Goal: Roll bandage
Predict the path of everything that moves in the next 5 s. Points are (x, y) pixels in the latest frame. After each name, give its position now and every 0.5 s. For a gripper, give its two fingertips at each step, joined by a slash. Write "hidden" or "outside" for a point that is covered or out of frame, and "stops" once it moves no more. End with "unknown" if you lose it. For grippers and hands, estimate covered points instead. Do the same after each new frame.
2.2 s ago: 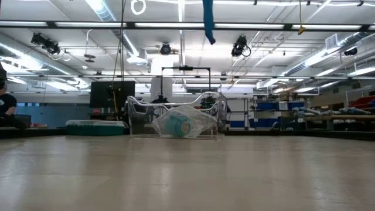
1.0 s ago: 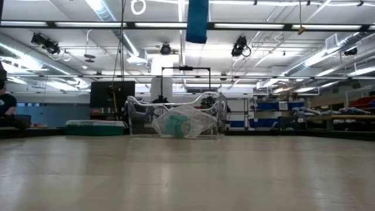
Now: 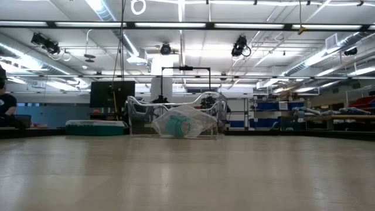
blue bandage: hidden hidden hidden hidden hidden hidden (175, 2) (174, 8) (179, 19) (212, 24) (218, 27)

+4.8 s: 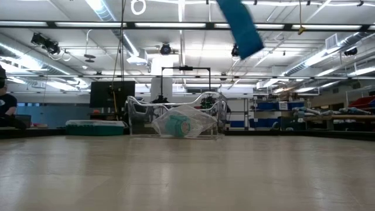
blue bandage: (239, 25) (193, 29) (209, 30) (197, 37) (199, 34) (201, 30) (199, 27) (204, 18) (211, 7) (194, 14) (187, 5)

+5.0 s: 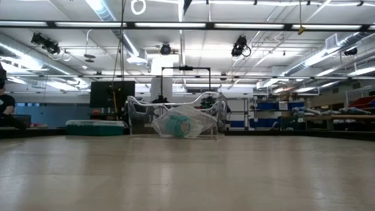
blue bandage: (187, 5) (188, 21) (194, 11) (202, 11) (199, 11) (195, 10) (193, 9) (192, 5) (191, 2) hidden hidden

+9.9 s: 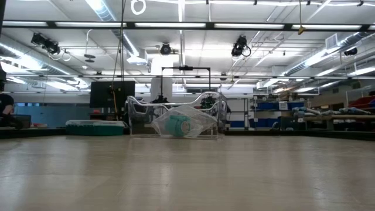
blue bandage: hidden hidden hidden hidden hidden hidden (186, 2) (189, 3) (193, 5) (188, 3) hidden

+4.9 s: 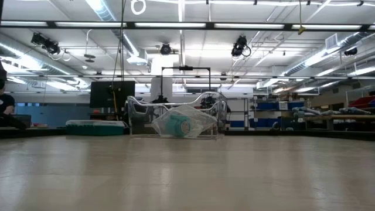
blue bandage: hidden hidden hidden (56, 15) (209, 84) (196, 76) (199, 56) (214, 38) (176, 26) (196, 27) (179, 21)
robot's right gripper: outside outside outside outside outside outside outside outside/(234, 4) outside outside outside

